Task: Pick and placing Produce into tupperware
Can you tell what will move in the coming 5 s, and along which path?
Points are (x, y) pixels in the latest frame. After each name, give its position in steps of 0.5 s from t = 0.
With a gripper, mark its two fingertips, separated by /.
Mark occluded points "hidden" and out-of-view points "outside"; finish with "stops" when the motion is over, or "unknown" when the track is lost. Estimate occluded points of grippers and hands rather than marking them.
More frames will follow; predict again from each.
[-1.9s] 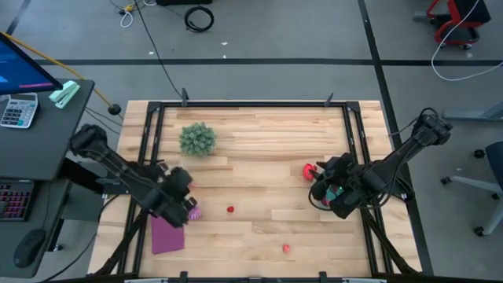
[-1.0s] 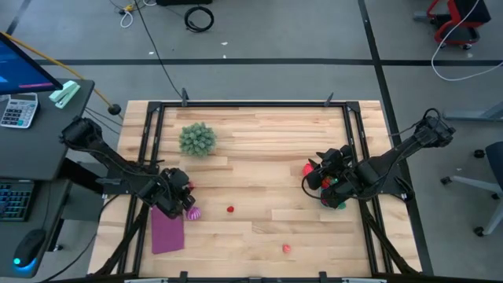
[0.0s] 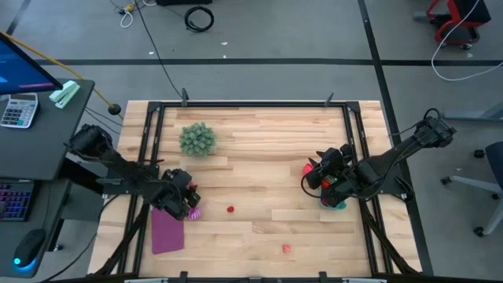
small pink-red strawberry: (191, 186) (191, 186) hidden (264, 162) (292, 176) (320, 189) hidden hidden hidden hidden (330, 198)
robot's left gripper: (191, 180)/(198, 186) (194, 183)/(198, 185) (222, 180)/(224, 182) (272, 158)/(273, 161) (316, 179)/(316, 182) (331, 190)/(332, 193) (328, 190)/(328, 196) (324, 178)/(325, 186) (305, 154)/(304, 163) (266, 99)/(267, 109) (250, 98)/(250, 109)
robot's right gripper: (309, 158)/(316, 151) (309, 158)/(316, 151) (308, 158)/(316, 152) (315, 173)/(320, 167) (324, 176)/(326, 170) (326, 176)/(328, 170) (326, 176)/(328, 170) (326, 176)/(328, 170) (320, 187)/(322, 181) (306, 182)/(314, 174) (297, 177)/(308, 169)

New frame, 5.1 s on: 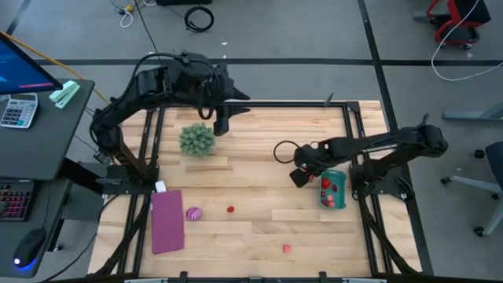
large red pomegranate: (309, 171) (309, 172) (310, 173) (309, 174) (309, 175) (310, 175) (338, 185) (338, 191) (333, 196) (334, 191) (334, 190)
robot's right gripper: (297, 179)/(308, 171) (302, 172)/(314, 165) (303, 175)/(316, 167) (300, 178)/(311, 171) (300, 179)/(308, 174) (299, 177)/(307, 173) (334, 185)/(345, 181) (325, 194)/(336, 188) (326, 197)/(338, 188) (315, 174)/(328, 167) (310, 167)/(320, 159)

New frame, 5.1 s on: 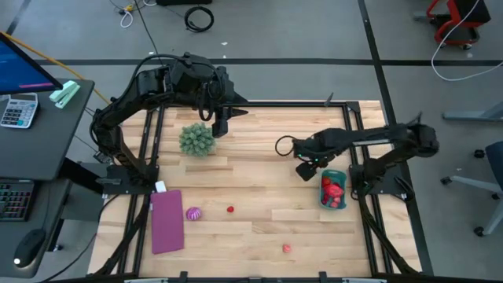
robot's right gripper: (310, 170)/(320, 161) (311, 168)/(321, 160) (309, 170)/(317, 163) (316, 169)/(324, 162) (320, 163)/(327, 156) (315, 160)/(322, 153) (319, 157)/(327, 151) (325, 158)/(333, 153) (326, 157)/(332, 154) (329, 155)/(330, 154) (316, 150)/(316, 150)

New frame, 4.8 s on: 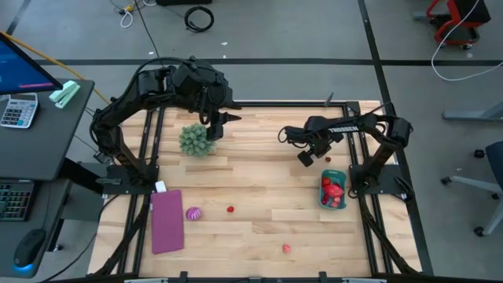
small dark red berry: (328, 159) (321, 170) hidden hidden hidden hidden hidden hidden hidden hidden hidden
robot's left gripper: (241, 109)/(241, 118) (241, 109)/(241, 118) (240, 110)/(241, 118) (240, 110)/(241, 119) (229, 134)/(229, 143) (217, 170)/(217, 180) (208, 202)/(210, 212) (192, 209)/(195, 221) (189, 206)/(192, 220) (192, 206)/(196, 220) (195, 206)/(198, 217)
robot's right gripper: (324, 153)/(324, 153) (316, 158)/(316, 158) (330, 184)/(331, 184) (324, 194)/(326, 192) (313, 200)/(319, 194) (287, 238)/(289, 230) (294, 235)/(296, 223) (276, 207)/(279, 192) (272, 195)/(276, 181) stops

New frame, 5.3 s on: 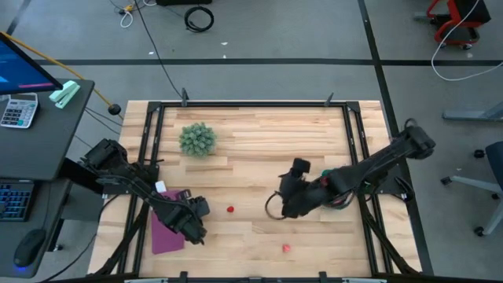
purple striped onion: hidden (243, 198) (280, 168) (318, 177) (326, 186) (326, 193) (330, 198) (332, 200) hidden (329, 200) (329, 200)
robot's left gripper: (197, 209)/(201, 220) (230, 203)/(232, 214) (287, 157)/(289, 169) (328, 174)/(328, 184) (329, 186)/(329, 196) (328, 189)/(329, 199) (331, 187)/(331, 199) (320, 180)/(320, 191) (269, 174)/(268, 185) (232, 149)/(234, 163) (214, 161)/(214, 176)
robot's right gripper: (275, 191)/(278, 177) (304, 173)/(306, 158) (312, 168)/(313, 152) (309, 153)/(314, 138) (309, 153)/(314, 138) (309, 153)/(314, 138) (309, 153)/(314, 138) (305, 194)/(306, 181) (285, 214)/(291, 202) (285, 237)/(292, 227) (282, 254)/(286, 241)

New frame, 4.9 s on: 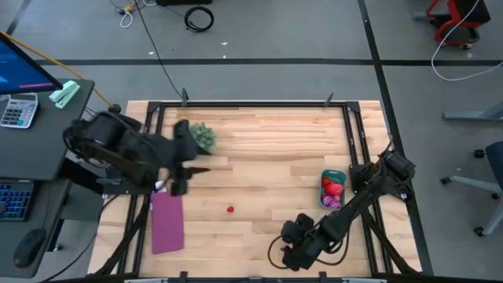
robot's left gripper: (214, 157)/(214, 172) (221, 167)/(221, 182) (226, 167)/(227, 182) (189, 143)/(190, 157) (186, 150)/(186, 163) (209, 175)/(208, 186) stops
robot's right gripper: (281, 251)/(286, 238) (283, 251)/(287, 238) (285, 246)/(288, 233) (285, 245)/(288, 234) (285, 246)/(288, 234) (284, 245)/(288, 234) (286, 241)/(288, 237) (289, 233)/(290, 230) (326, 193)/(329, 190) (327, 196)/(332, 191) (324, 201)/(332, 192)

